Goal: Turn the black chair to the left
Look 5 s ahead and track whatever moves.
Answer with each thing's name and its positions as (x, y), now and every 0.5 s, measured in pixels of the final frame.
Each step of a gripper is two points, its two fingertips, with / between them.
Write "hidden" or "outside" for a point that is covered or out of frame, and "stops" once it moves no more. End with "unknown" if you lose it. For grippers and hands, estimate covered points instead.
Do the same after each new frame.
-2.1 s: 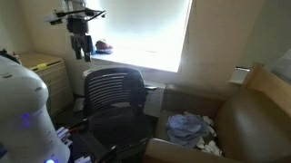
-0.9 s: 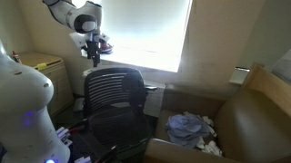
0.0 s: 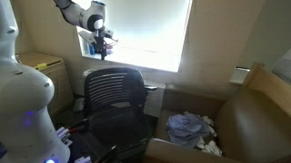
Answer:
gripper: (102, 59)/(95, 53) (108, 63)/(101, 59) (107, 68)/(101, 63) (104, 69)/(98, 65) (107, 74)/(101, 69) (105, 75)/(100, 71) (106, 73)/(103, 71) (100, 74)/(97, 73) (95, 76)/(91, 75) (102, 75)/(98, 75) (110, 74)/(107, 73)

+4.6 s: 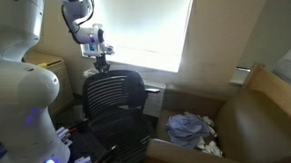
black office chair: (117, 115) (117, 113) (116, 110) (116, 109) stops
gripper: (104, 76)/(101, 75) (109, 74)/(107, 72) (102, 67)/(99, 65) (87, 64)/(84, 63) (90, 57)/(84, 55) (102, 44)/(95, 41) (105, 53)/(100, 51) (102, 58)/(98, 54) (101, 68)/(97, 64) (102, 69)/(99, 67) (100, 70)/(98, 69)

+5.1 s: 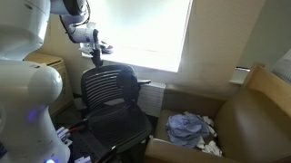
gripper: (99, 70)/(97, 69) (93, 71)/(91, 71) (95, 70)/(92, 70) (98, 68)/(92, 68) (98, 67)/(89, 65) (102, 71)/(93, 69) (101, 75)/(93, 74) (90, 70)/(86, 70) (88, 71)/(84, 71) (99, 72)/(90, 72) (100, 74)/(91, 75)

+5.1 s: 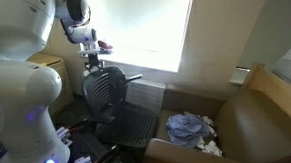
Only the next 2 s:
gripper: (100, 74)/(91, 75) (96, 75)/(91, 75) (93, 76)/(88, 76) stops

